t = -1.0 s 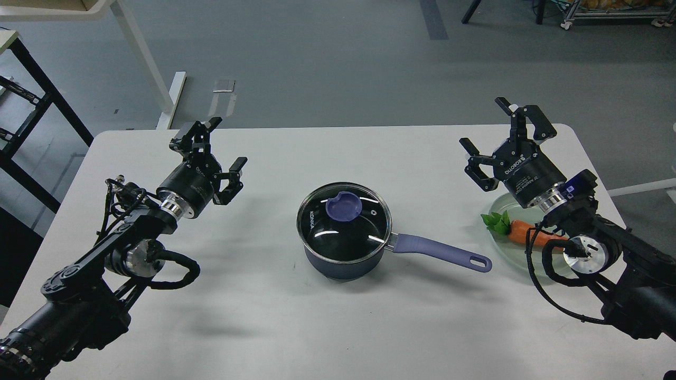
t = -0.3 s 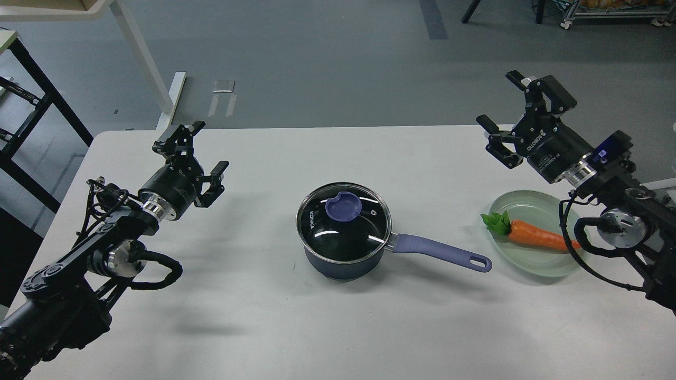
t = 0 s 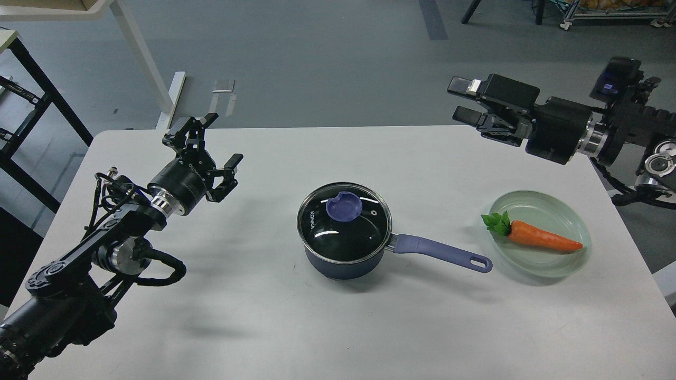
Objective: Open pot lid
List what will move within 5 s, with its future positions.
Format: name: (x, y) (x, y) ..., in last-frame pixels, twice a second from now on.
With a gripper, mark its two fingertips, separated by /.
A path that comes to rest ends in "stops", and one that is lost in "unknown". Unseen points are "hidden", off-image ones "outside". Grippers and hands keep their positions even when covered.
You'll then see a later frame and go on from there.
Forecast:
robot's left gripper: (214, 117)/(237, 154) (221, 110)/(245, 148) (223, 107)/(247, 146) (226, 105)/(250, 144) (228, 104)/(252, 143) (250, 109)/(265, 148) (375, 162)/(350, 143) (360, 224)/(344, 182) (361, 231)/(346, 189) (362, 231)/(347, 191) (365, 219)/(358, 202)
robot's right gripper: (462, 72)/(460, 104) (438, 229)/(459, 198) (442, 273)/(459, 239) (430, 275)/(440, 253) (432, 267)/(438, 256) stops

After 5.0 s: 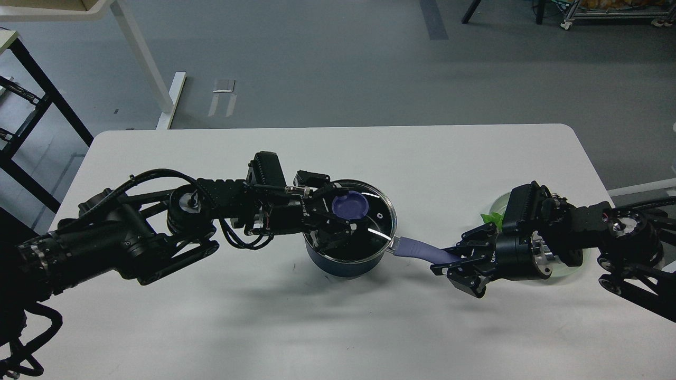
glass lid with blue knob: (351, 221) (328, 192) (229, 202) (164, 247) (162, 261) (159, 269) stops
robot's left gripper: (365, 219)/(359, 202) (344, 186)/(336, 169) (224, 197)/(214, 182) (173, 241)/(161, 228) (171, 263)/(153, 246) (172, 261)/(144, 236) (160, 141)/(132, 148) (116, 83)/(133, 123) (130, 78)/(156, 118) (144, 84)/(170, 124) (171, 102)/(196, 141)
robot's right gripper: (435, 269)/(439, 260) (436, 268)/(439, 260) (441, 267)/(444, 258) (442, 266)/(446, 257) (442, 266)/(446, 258) (442, 267)/(446, 257) (445, 265)/(449, 256) (444, 276)/(457, 247) (445, 253)/(464, 220) (482, 31)/(481, 68) (493, 58)/(463, 99)

